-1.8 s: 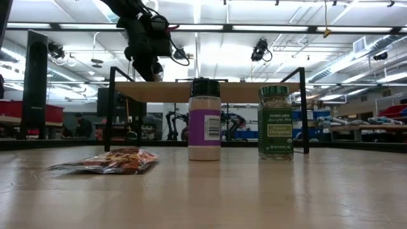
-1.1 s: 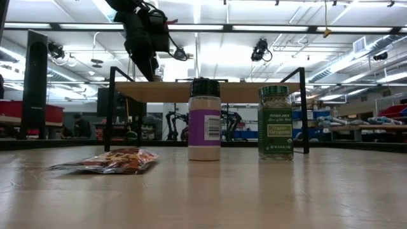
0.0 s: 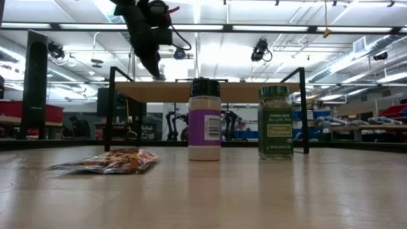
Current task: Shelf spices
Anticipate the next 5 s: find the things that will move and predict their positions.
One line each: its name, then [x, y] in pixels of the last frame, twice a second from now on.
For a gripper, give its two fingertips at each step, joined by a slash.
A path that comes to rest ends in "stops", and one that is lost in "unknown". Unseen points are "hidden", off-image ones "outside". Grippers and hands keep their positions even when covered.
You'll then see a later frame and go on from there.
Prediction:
robot's left gripper: [159, 80]/[157, 77] [161, 79]/[160, 77] [160, 80]/[156, 78] [159, 80]/[155, 79] [164, 69]/[161, 66] [157, 71]/[152, 68] [157, 73]/[152, 71] [158, 72]/[153, 70] [167, 64]/[163, 61] [153, 64]/[153, 64] [143, 85]/[143, 85]

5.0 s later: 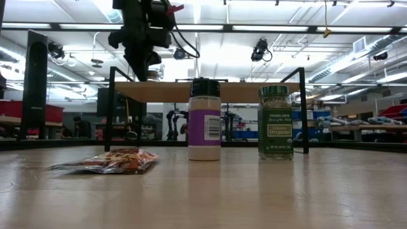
robot's left gripper: [143, 85]/[143, 85] [141, 88]/[141, 88] [139, 87]/[139, 87] [151, 84]/[151, 84] [152, 85]/[152, 85] [149, 87]/[149, 87] [148, 81]/[148, 81] [182, 37]/[182, 37] [187, 34]/[186, 33] [164, 72]/[158, 69] [128, 80]/[108, 71]

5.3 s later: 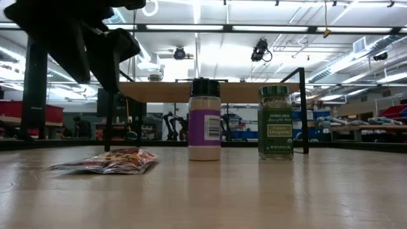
robot's left gripper: [111, 92]/[80, 82] [81, 135]/[36, 143] [96, 165]/[47, 186] [94, 153]/[44, 173] [90, 149]/[45, 166] [100, 110]/[64, 119] [115, 131]/[78, 146] [100, 126]/[51, 135] [79, 149]/[22, 165] [84, 158]/[35, 182] [90, 171]/[50, 193]

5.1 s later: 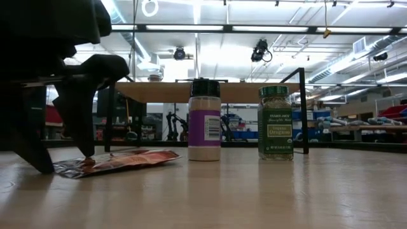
orange foil spice packet: [114, 162] [139, 159] [181, 156] [189, 156] [189, 156] [190, 156] [192, 155] [189, 143] [171, 91] [161, 47] [162, 27]
purple-label spice bottle: [205, 120] [206, 120] [231, 122] [236, 123] stops
robot's left gripper: [90, 173]/[54, 192] [92, 172]/[91, 173] [148, 97]/[148, 97] [176, 22]/[176, 22] [171, 107]/[170, 109] [162, 134]/[160, 136] [151, 162]/[149, 171] [149, 172]/[149, 173] [126, 114]/[126, 114] [132, 39]/[132, 39] [139, 22]/[139, 22]

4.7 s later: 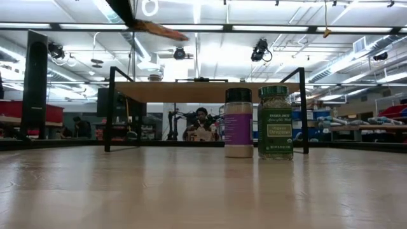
orange foil spice packet: [159, 31] [164, 25] [163, 30] [165, 38] [169, 43] [174, 49] [179, 63] [176, 72] [173, 71] stops
robot's left gripper: [133, 29]/[133, 29] [140, 23]/[140, 23] [141, 28]/[141, 28] [144, 32]/[144, 32] [159, 28]/[159, 28] [165, 40]/[165, 40] [166, 56]/[166, 56] [166, 66]/[166, 66] [158, 63]/[158, 63] [162, 60]/[162, 60] [164, 60]/[164, 60]
robot's right gripper: outside outside [185, 14]/[185, 14] [179, 48]/[179, 48] [179, 51]/[179, 51] [179, 50]/[179, 50] [174, 40]/[174, 40] [174, 41]/[174, 41] [186, 55]/[186, 55] stops

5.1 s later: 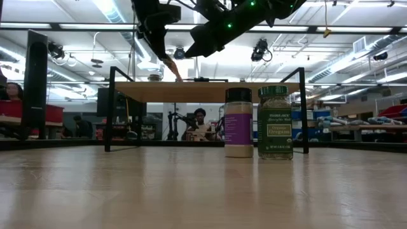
robot's left gripper: [163, 61]/[164, 61] [161, 61]/[163, 60] [163, 71]/[164, 70] [157, 88]/[158, 88] [170, 84]/[172, 83] [175, 68]/[175, 68] [161, 81]/[162, 81] [160, 90]/[160, 90] [162, 90]/[162, 90] [168, 88]/[168, 88] [167, 87]/[167, 87]
robot's right gripper: [186, 55]/[186, 55] [186, 55]/[186, 55] [183, 36]/[184, 36] outside outside [199, 8]/[199, 8] [199, 70]/[199, 70] [200, 78]/[200, 78] [202, 79]/[202, 79] [202, 78]/[202, 78] [207, 84]/[207, 84]

